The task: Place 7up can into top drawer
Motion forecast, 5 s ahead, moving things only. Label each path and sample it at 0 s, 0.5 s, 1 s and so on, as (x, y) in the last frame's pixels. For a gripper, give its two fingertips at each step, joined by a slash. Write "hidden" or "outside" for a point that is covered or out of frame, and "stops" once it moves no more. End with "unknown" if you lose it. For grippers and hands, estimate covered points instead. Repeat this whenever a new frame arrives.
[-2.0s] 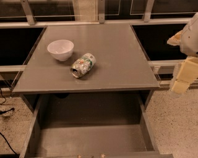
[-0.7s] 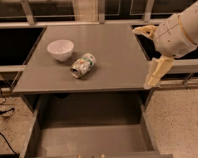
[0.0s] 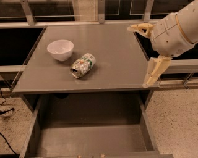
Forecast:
robot gripper: (128, 29)/(144, 87) (108, 26)/(132, 83) (88, 28)/(122, 80) (87, 28)/(120, 79) (82, 27)/(116, 77) (73, 27)/(108, 73) (66, 28)/(100, 70) (61, 31)/(97, 68) (60, 36)/(96, 69) (61, 41)/(97, 70) (61, 47)/(98, 72)

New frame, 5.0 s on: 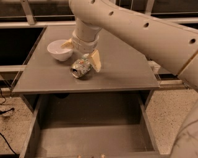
robot gripper: (61, 47)/(98, 72) (67, 49)/(103, 73) (71, 52)/(107, 75) (68, 51)/(104, 75) (65, 50)/(101, 74) (63, 51)/(97, 73) (66, 56)/(90, 72) (65, 57)/(91, 73) (67, 58)/(93, 73) (69, 61)/(95, 75) (72, 63)/(93, 74)

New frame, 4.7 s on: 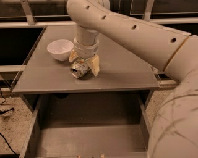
7up can: (83, 65) (83, 66) (83, 65) (82, 64) (82, 63) (83, 58) (88, 60) (92, 62) (96, 70) (103, 83) (109, 98)
robot gripper: (70, 61)/(96, 75) (73, 63)/(91, 74) (74, 63)/(90, 73) (74, 62)/(89, 72) (73, 61)/(89, 71) (74, 54)/(91, 67) (80, 54)/(95, 70) (85, 55)/(98, 74) (89, 62)/(101, 82) (96, 73)/(105, 95) (103, 86)/(110, 111)

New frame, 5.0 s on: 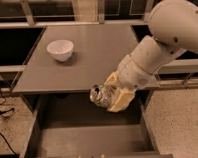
7up can: (109, 98) (102, 105) (94, 107) (89, 107) (88, 112) (86, 115) (83, 117) (80, 119) (79, 121) (79, 123) (77, 125)
robot gripper: (103, 86)/(110, 111) (98, 95)/(101, 120) (91, 96)/(91, 122) (86, 96)/(85, 122) (86, 101)/(85, 127) (84, 105)/(84, 130) (81, 107)/(81, 131) (78, 109)/(79, 132) (77, 111)/(77, 134) (77, 113)/(76, 135) (76, 115)/(75, 136)

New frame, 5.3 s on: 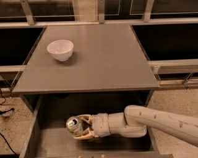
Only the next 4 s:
7up can: (76, 126) (74, 127) (71, 127) (69, 128) (69, 129) stops
robot gripper: (75, 116)/(74, 138) (73, 117)/(71, 138) (70, 117)/(68, 139) (68, 118)/(66, 139) (68, 119)/(66, 140) (68, 120)/(65, 141) stops

